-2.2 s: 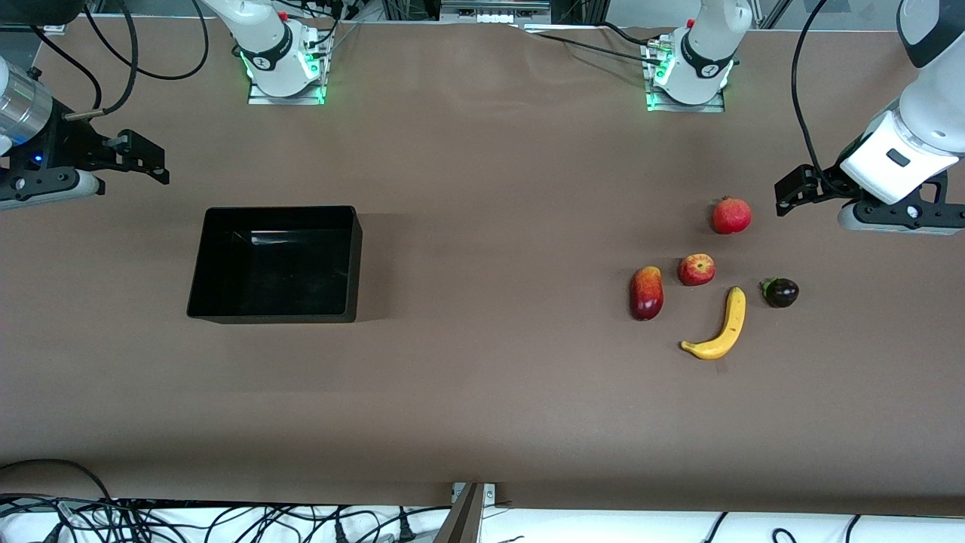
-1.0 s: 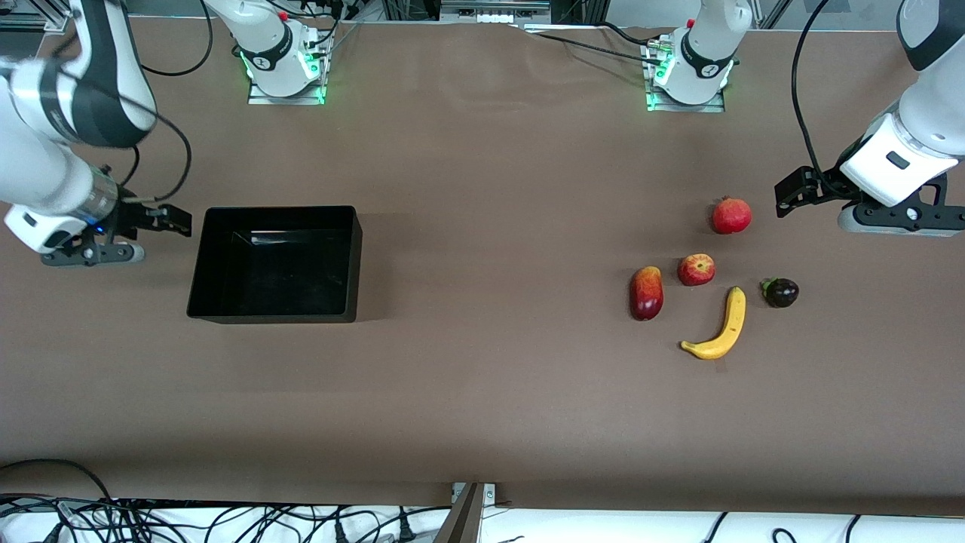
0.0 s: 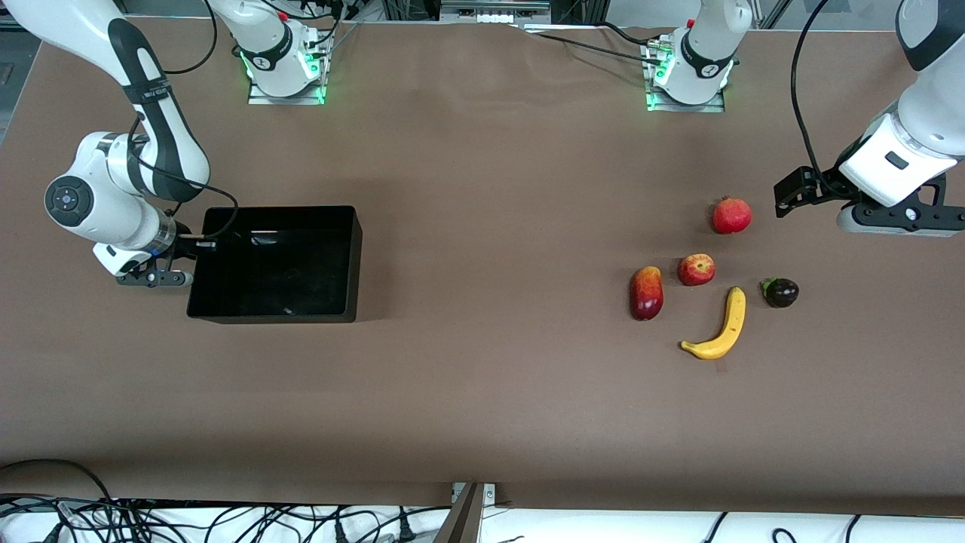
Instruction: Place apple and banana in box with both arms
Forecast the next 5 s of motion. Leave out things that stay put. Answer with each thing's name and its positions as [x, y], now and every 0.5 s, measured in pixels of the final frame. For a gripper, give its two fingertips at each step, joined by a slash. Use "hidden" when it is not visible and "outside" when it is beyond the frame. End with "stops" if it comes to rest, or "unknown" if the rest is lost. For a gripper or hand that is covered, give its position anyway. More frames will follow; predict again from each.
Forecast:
black box: [274, 264] [280, 266] [316, 277] [406, 267] [500, 260] [555, 261] [562, 267] stops
robot's left gripper: [779, 213]/[839, 215] [779, 213]/[839, 215] [779, 213]/[839, 215] [779, 213]/[839, 215] [779, 213]/[839, 215] [779, 213]/[840, 215] [779, 213]/[840, 215] [781, 213]/[841, 216] [751, 211]/[805, 214] [704, 251]/[748, 254] [680, 260]/[721, 265]
robot's right gripper: [187, 257]/[216, 257] [202, 259]/[204, 259] [237, 275]/[240, 275] [314, 271]/[316, 270] [427, 249]/[429, 249] [482, 251]/[484, 251] [483, 259]/[485, 259] [483, 262]/[489, 262] [467, 267]/[503, 266] [365, 273]/[414, 273] [276, 241]/[330, 238]

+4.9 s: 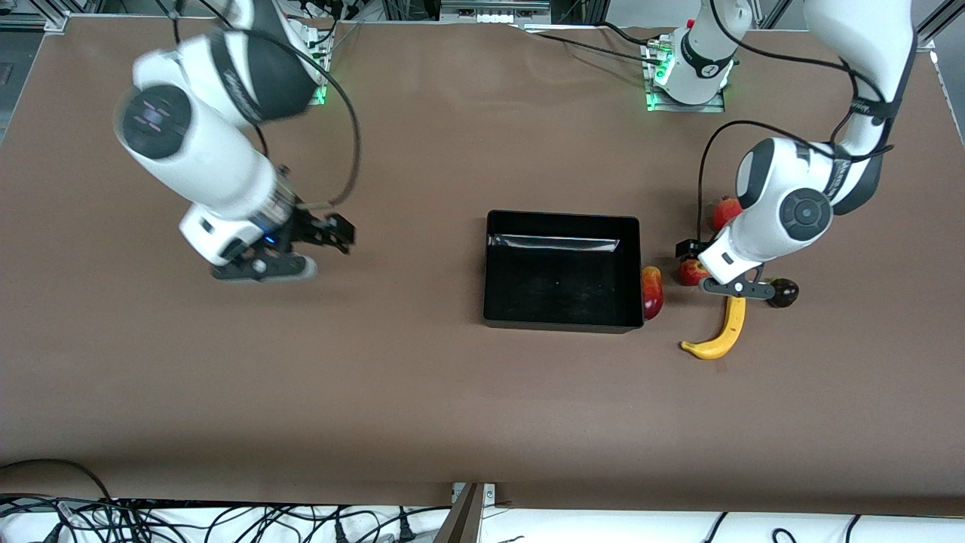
red-yellow apple: [697, 270] [697, 270] [697, 270] hidden hidden hidden [599, 255] stops
yellow banana: [722, 329] [722, 329] [722, 329] [722, 329] [722, 329] [722, 329] [722, 329] [722, 328] [722, 327] [679, 293] [620, 252]
robot's left gripper: [682, 258]/[723, 262] [670, 262]/[708, 268] [681, 266]/[709, 271] [640, 233]/[672, 236] [584, 251]/[612, 250] [578, 256]/[616, 254] [657, 270]/[704, 272] [715, 312]/[753, 337] [718, 328]/[732, 340] [723, 308]/[736, 318] [616, 255]/[632, 258]
robot's right gripper: [290, 253]/[343, 250] [217, 197]/[272, 191] [140, 188]/[199, 181] [102, 189]/[162, 183] [98, 190]/[159, 184] [90, 192]/[152, 187] [87, 206]/[150, 201] stops

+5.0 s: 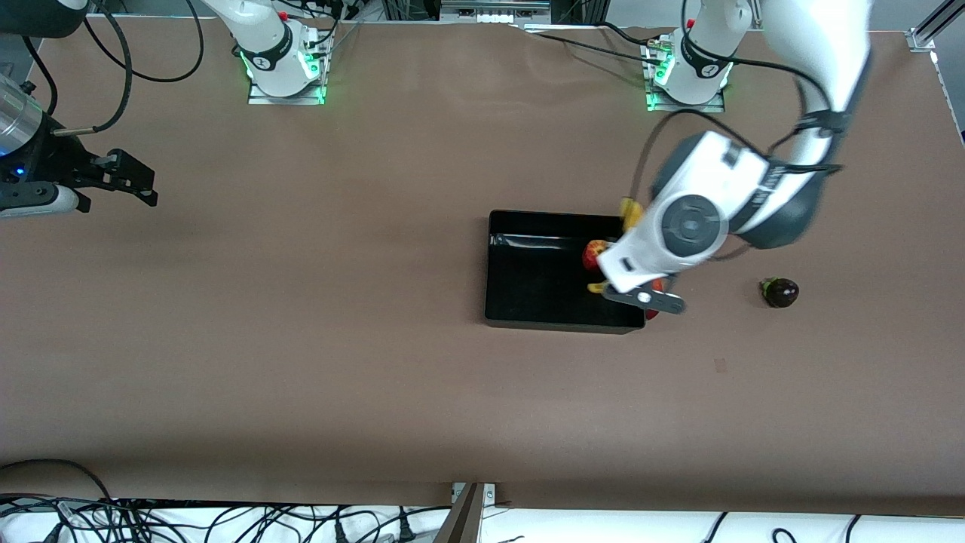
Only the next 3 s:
yellow banana: [624, 252] [547, 255] [552, 268] stops
robot's left gripper: [623, 257]/[640, 260] [547, 261]/[562, 261] [544, 267]/[567, 265] [578, 281]/[622, 275] [680, 258]/[735, 257] [795, 215]/[856, 215] [777, 198]/[836, 199]

